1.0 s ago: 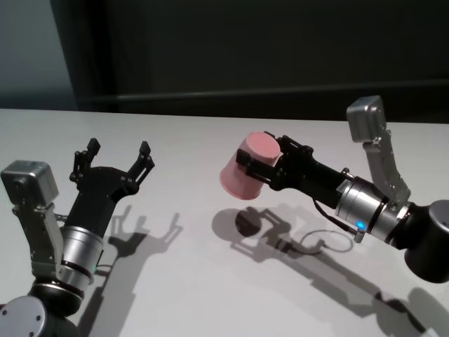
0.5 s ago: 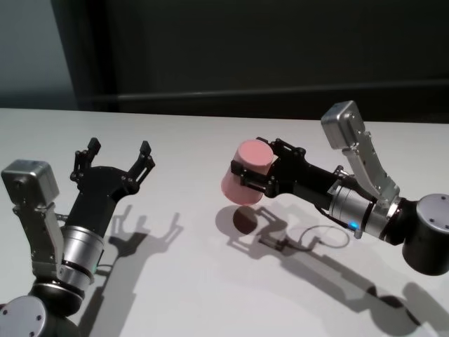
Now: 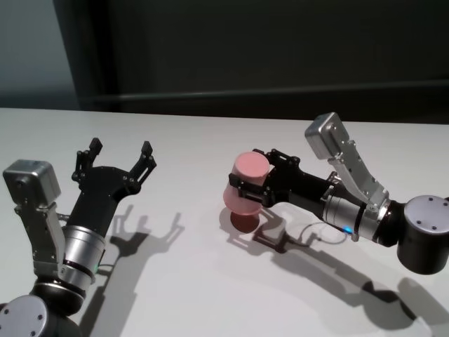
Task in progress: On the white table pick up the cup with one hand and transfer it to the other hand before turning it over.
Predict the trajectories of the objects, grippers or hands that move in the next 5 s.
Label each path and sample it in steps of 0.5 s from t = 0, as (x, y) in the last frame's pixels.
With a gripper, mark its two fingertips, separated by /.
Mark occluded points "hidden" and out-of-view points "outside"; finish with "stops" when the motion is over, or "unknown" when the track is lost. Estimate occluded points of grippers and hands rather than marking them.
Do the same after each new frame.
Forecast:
pink cup: (246, 184) (248, 190) (244, 193) (242, 200) (242, 205) stops
robot's right gripper: (232, 173)/(254, 152) (232, 180)/(253, 160) (231, 183)/(251, 164) (227, 186)/(250, 165) (222, 185)/(249, 161) (216, 173)/(244, 148) (220, 158)/(250, 133) (243, 144)/(277, 121) (272, 140)/(311, 120) (288, 143)/(329, 126) (294, 149)/(338, 133)

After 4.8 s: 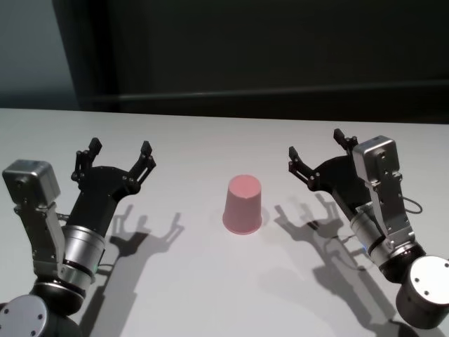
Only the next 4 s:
robot's right gripper: (292, 147)/(335, 130) (298, 152)/(342, 135) (308, 157)/(354, 141) (320, 164)/(366, 149) (328, 166)/(375, 152) stops

